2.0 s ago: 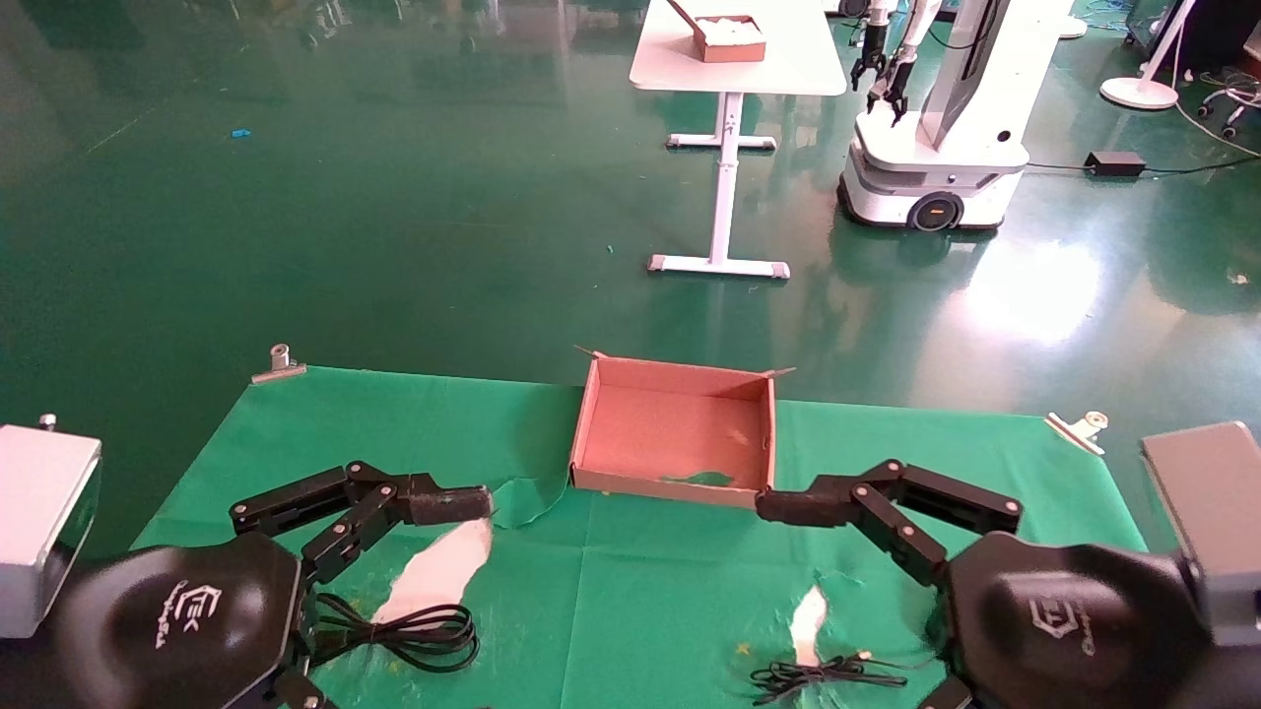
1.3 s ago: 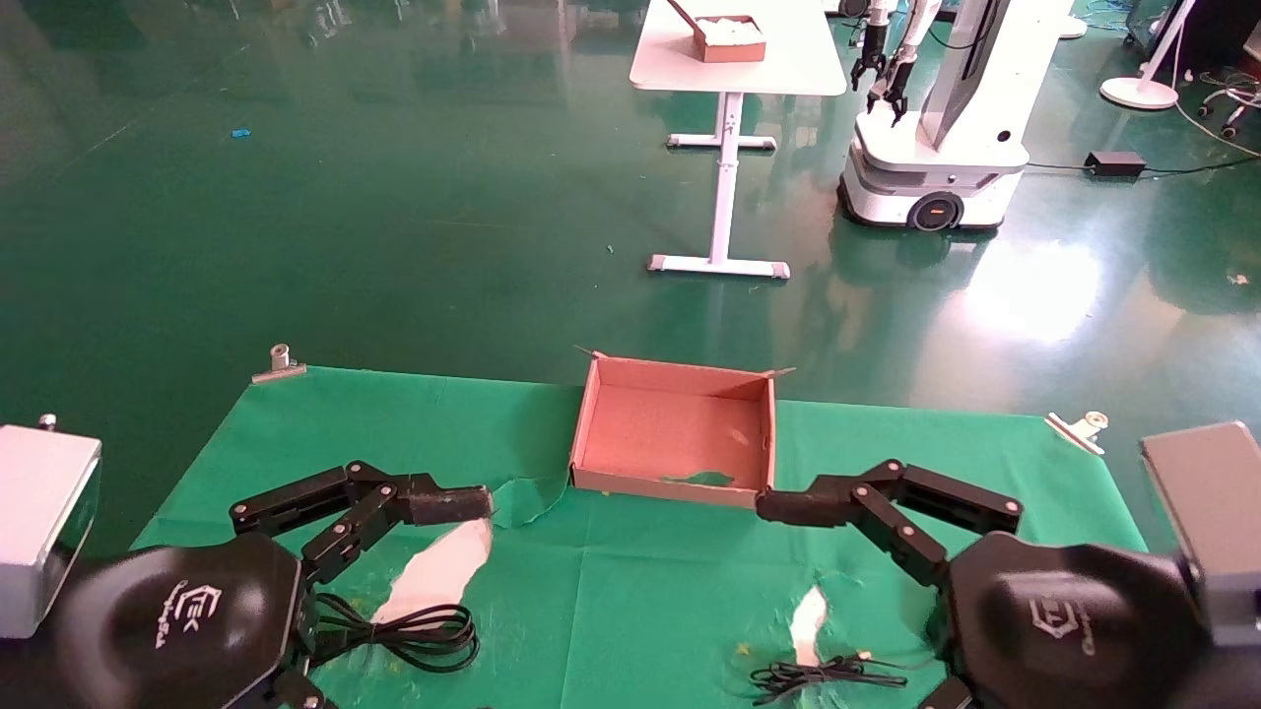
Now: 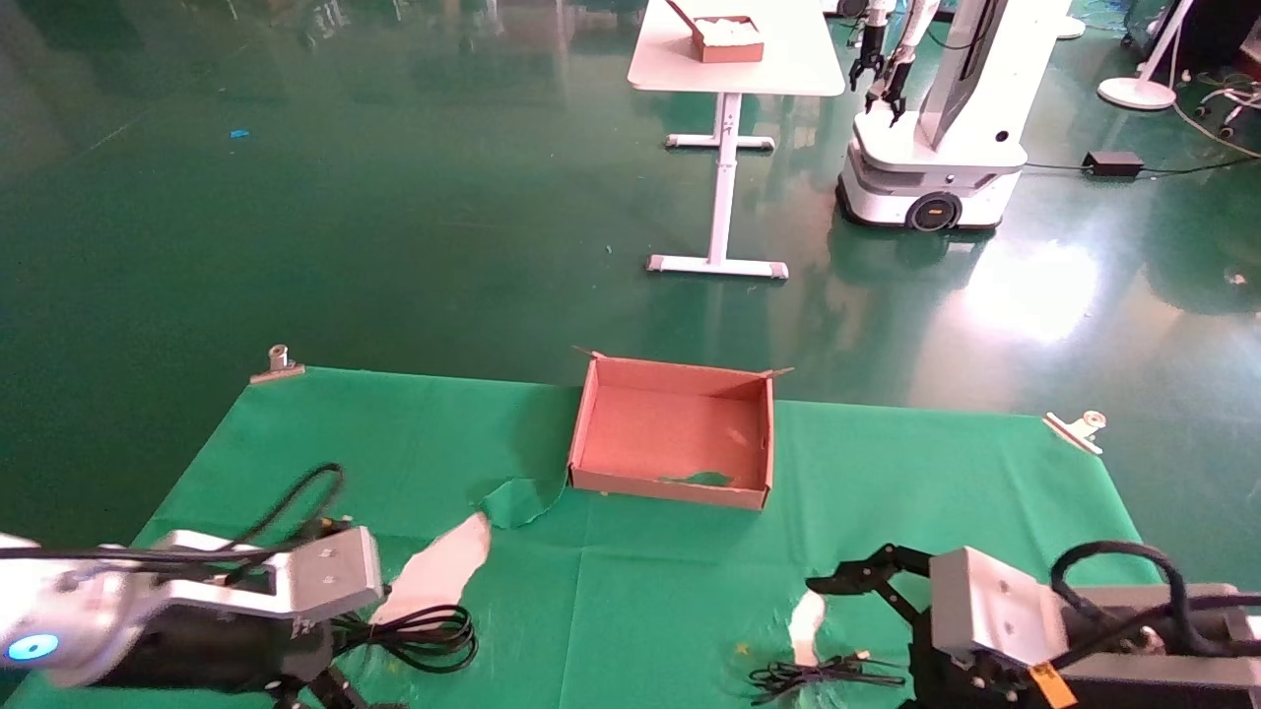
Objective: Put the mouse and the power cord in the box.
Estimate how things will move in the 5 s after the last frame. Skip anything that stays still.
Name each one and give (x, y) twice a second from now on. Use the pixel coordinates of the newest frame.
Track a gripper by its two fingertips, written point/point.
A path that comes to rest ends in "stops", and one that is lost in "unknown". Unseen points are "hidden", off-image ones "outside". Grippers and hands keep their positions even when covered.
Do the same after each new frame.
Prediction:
black coiled power cord: (390, 634) (390, 634) (390, 634) (390, 634) (390, 634) (392, 628) (395, 614) (398, 601) (449, 525) (684, 378) (684, 399)
black wired mouse: (910, 636) (910, 636) (910, 636) (910, 636) (910, 636) (910, 635) (908, 632) (906, 627) (928, 584) (967, 482) (1043, 461)
robot's left gripper: outside/(405, 616) (382, 658)/(382, 577) (379, 652)/(381, 574) (379, 653)/(381, 575) (379, 653)/(381, 575) (380, 651)/(382, 577) (383, 641)/(385, 587) (386, 623)/(386, 602) (439, 539)/(438, 528) (658, 411)/(658, 400) (661, 402)/(663, 392)
robot's right gripper: (808, 704)/(819, 586) (825, 701)/(839, 586) outside/(850, 605) (857, 700)/(853, 605) (821, 675)/(816, 590) (823, 671)/(819, 589) (818, 664)/(815, 599) (813, 647)/(812, 617) (844, 551)/(845, 543) (961, 398)/(963, 392) (1032, 361)/(1034, 355)

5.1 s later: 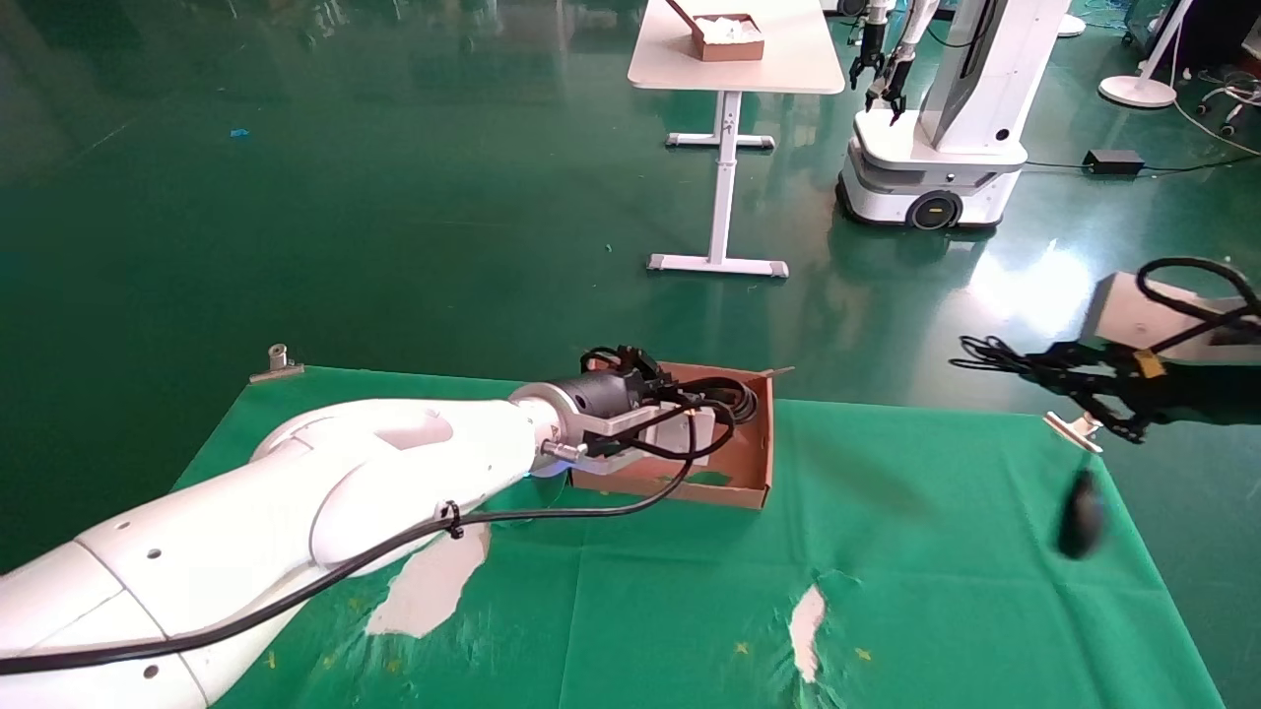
black coiled power cord: (684, 404) (683, 446) (682, 488) stops
black wired mouse: (1058, 457) (978, 430) (898, 404) (849, 400) (638, 414) (652, 465) (684, 423) (701, 418) stops
robot's left gripper: (660, 403)/(662, 392) (660, 409)/(665, 386) (652, 419)/(661, 368) (514, 376)/(507, 312) (457, 379)/(447, 312) (458, 379)/(447, 312) (458, 379)/(447, 312) (457, 379)/(447, 312) (457, 379)/(446, 313) (456, 381)/(446, 314) (470, 477)/(449, 414)
robot's right gripper: (1026, 359)/(1029, 353) (974, 351)/(976, 345) (917, 334)/(919, 327) (808, 304)/(809, 298) (652, 340)/(653, 334) (681, 360)/(681, 355) (722, 346)/(722, 341) (733, 352)/(733, 344) (726, 373)/(729, 346) (704, 428)/(723, 372) (696, 463)/(730, 390)

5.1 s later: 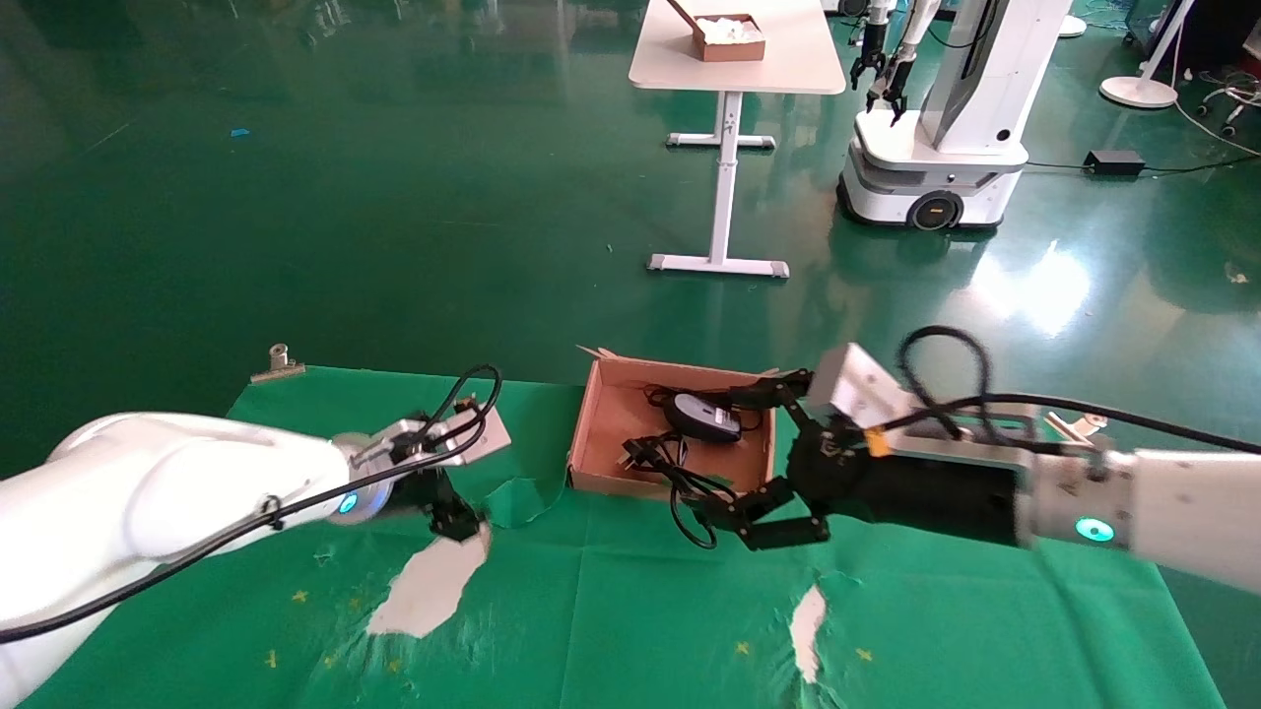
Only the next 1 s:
robot's left gripper: (478, 506)/(455, 444) (538, 604)/(506, 542) (575, 627)/(544, 550)
robot's right gripper: (698, 470)/(732, 393) (720, 535)/(752, 429) (766, 669)/(777, 503)

